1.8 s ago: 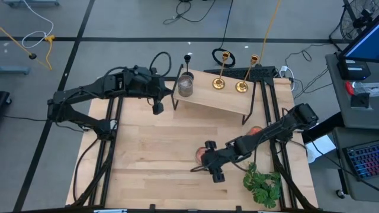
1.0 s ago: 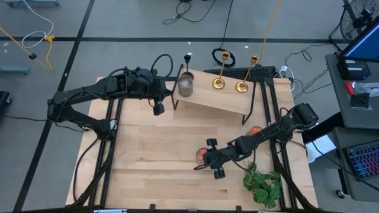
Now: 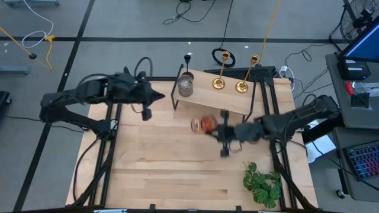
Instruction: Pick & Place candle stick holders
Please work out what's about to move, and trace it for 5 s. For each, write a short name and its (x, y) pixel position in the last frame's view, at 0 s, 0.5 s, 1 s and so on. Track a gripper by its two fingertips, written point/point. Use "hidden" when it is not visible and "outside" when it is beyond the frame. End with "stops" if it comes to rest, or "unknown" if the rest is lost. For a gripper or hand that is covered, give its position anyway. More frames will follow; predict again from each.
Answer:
orange candle in glass jar: (204, 124) (214, 98) (217, 96) stops
robot's left gripper: (165, 95)/(165, 95) (159, 98)/(159, 98) (159, 98)/(159, 98) (167, 111)/(167, 111) (169, 114)/(169, 115) (169, 114)/(169, 115) (168, 115)/(168, 116) (168, 121)/(168, 122) stops
robot's right gripper: (205, 132)/(205, 132) (210, 102)/(210, 102) (215, 98)/(215, 98) (215, 97)/(215, 97) (212, 97)/(213, 95) (209, 94)/(211, 90) (215, 111)/(216, 106) (239, 135)/(242, 129) (253, 142)/(257, 137) (252, 142)/(256, 138) (254, 138)/(254, 138)

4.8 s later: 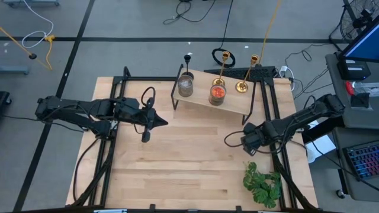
orange candle in glass jar: hidden hidden hidden hidden (235, 106) hidden hidden hidden hidden (241, 100) (241, 100)
robot's left gripper: (168, 123)/(168, 123) (168, 121)/(168, 122) (168, 121)/(168, 122) (168, 121)/(168, 122) (168, 121)/(168, 122) (167, 122)/(167, 123) (167, 122)/(167, 123) (167, 122)/(167, 123) (167, 122)/(167, 123) (168, 121)/(168, 123) (159, 113)/(159, 114)
robot's right gripper: (253, 141)/(256, 138) (251, 141)/(251, 141) (225, 140)/(225, 140) (230, 122)/(230, 122) (236, 105)/(236, 105) (236, 105)/(236, 105) (235, 103)/(235, 103) (234, 103)/(235, 101) (236, 103)/(238, 101) (237, 101)/(239, 99) (232, 109)/(233, 106)

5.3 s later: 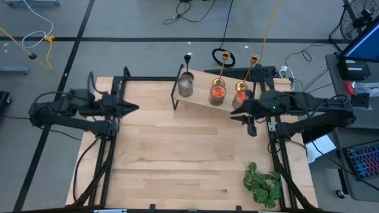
robot's left gripper: (142, 107)/(142, 108) (135, 109)/(135, 110) (144, 116)/(144, 117) (148, 121)/(148, 122) (148, 123)/(148, 124) stops
robot's right gripper: (231, 117)/(231, 113) (238, 125)/(238, 121) (244, 127)/(243, 123) (243, 129)/(242, 126) (239, 131)/(239, 128) stops

